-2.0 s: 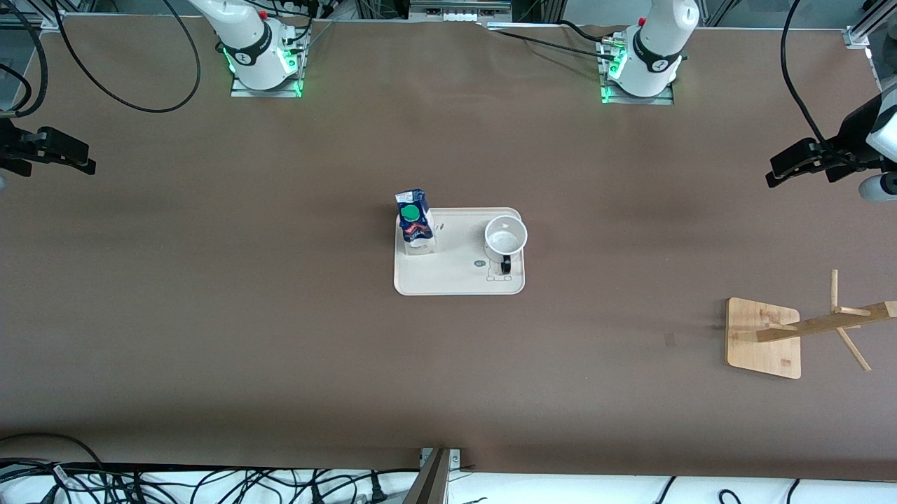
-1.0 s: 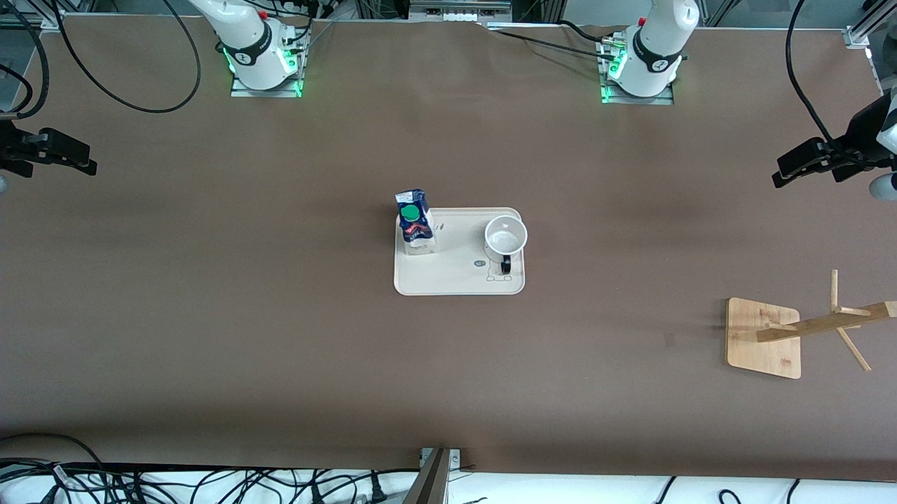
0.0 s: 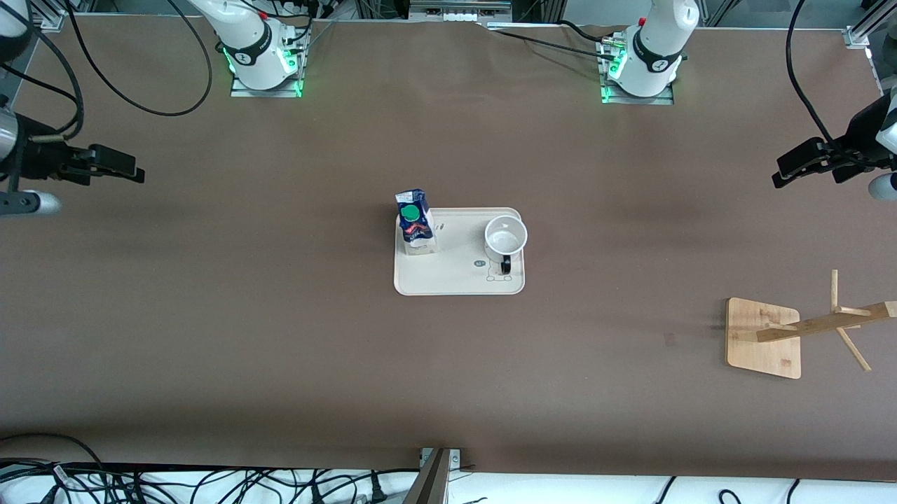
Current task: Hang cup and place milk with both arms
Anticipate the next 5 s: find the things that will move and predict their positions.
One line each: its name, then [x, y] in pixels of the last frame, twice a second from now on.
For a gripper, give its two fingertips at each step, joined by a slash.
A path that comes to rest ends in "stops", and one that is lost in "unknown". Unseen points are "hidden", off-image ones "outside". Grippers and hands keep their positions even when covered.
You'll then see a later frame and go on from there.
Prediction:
white smiley mug: [505, 239] [505, 239] [505, 239] [505, 239] [505, 239] [505, 239] [505, 239] [505, 239] [505, 239] [523, 241] [557, 243]
robot's left gripper: [777, 182]/[833, 178] [778, 181]/[834, 179] [774, 181]/[830, 179] [696, 198]/[748, 198] [590, 214]/[637, 212] [502, 230]/[542, 230] [488, 233]/[526, 233] [479, 228]/[516, 228] [469, 227]/[502, 229] [495, 236]/[501, 237] [522, 237]/[524, 237]
robot's right gripper: [91, 179]/[141, 177] [140, 197]/[189, 190] [214, 214]/[263, 212] [279, 219]/[323, 217] [317, 217]/[361, 211] [363, 210]/[406, 199] [345, 222]/[388, 213] [345, 222]/[389, 213] [332, 228]/[376, 222] [321, 233]/[365, 229] [320, 233]/[364, 229]

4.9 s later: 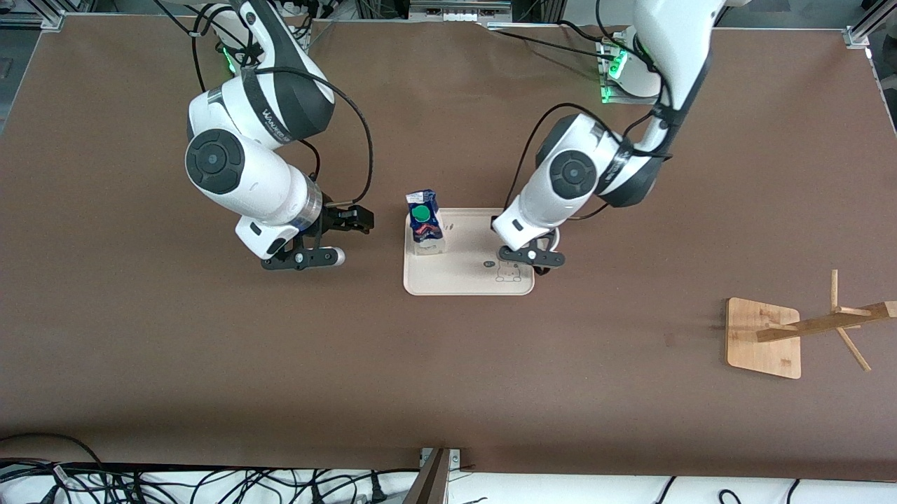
blue and white milk carton: [425, 221] [425, 221] [425, 221] [425, 221] [425, 221] [425, 221] [424, 221] [422, 223] [420, 224] [339, 222] [227, 218]
white smiley mug: [540, 242] [655, 247] [740, 264] [791, 277] [811, 291] [821, 295] [828, 298] [825, 321] stops
robot's left gripper: [512, 236]/[514, 237] [632, 230]/[635, 231] [725, 244]/[728, 245] [772, 253]/[774, 254] [794, 270]/[797, 271] [812, 271]/[814, 272] [809, 276]/[813, 278] [795, 276]/[831, 291] [792, 229]/[849, 252] [753, 173]/[812, 184] [729, 178]/[785, 186]
robot's right gripper: [320, 233]/[364, 229] [323, 231]/[367, 228] [356, 223]/[399, 221] [387, 221]/[429, 222] [398, 213]/[440, 211] [396, 216]/[437, 213] [397, 215]/[434, 213] [409, 216]/[423, 215] [410, 215]/[425, 213] [325, 196]/[343, 197] [195, 203]/[213, 206]

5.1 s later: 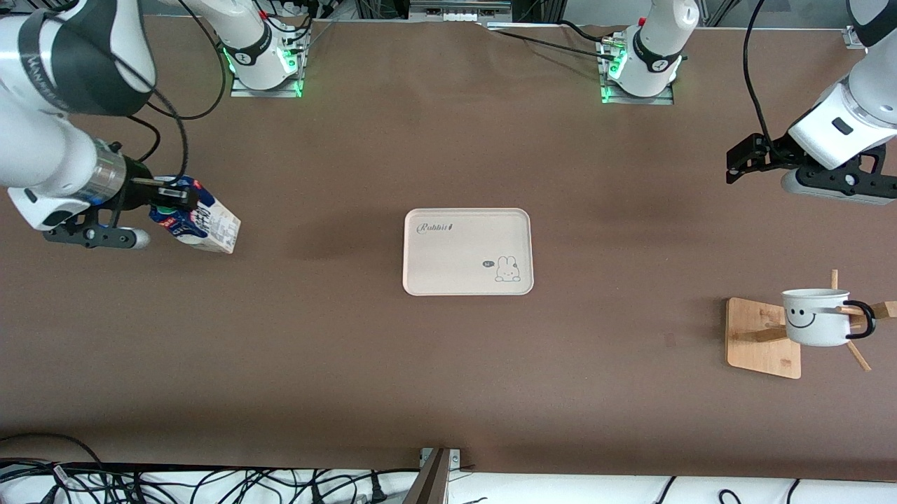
blue and white milk carton: [198, 217] [203, 224] [209, 231] [214, 238] stops
robot's left gripper: [730, 179]/[786, 186] [738, 183]/[794, 190] [757, 192]/[813, 197] stops
robot's right gripper: [175, 204]/[193, 206] [166, 218]/[182, 218] [182, 228]/[197, 227] [166, 228]/[199, 227] [113, 216]/[156, 217] [86, 203]/[131, 203] [69, 205]/[119, 210] [10, 205]/[71, 213] [8, 208]/[68, 213] [12, 188]/[68, 199] [25, 192]/[80, 202]

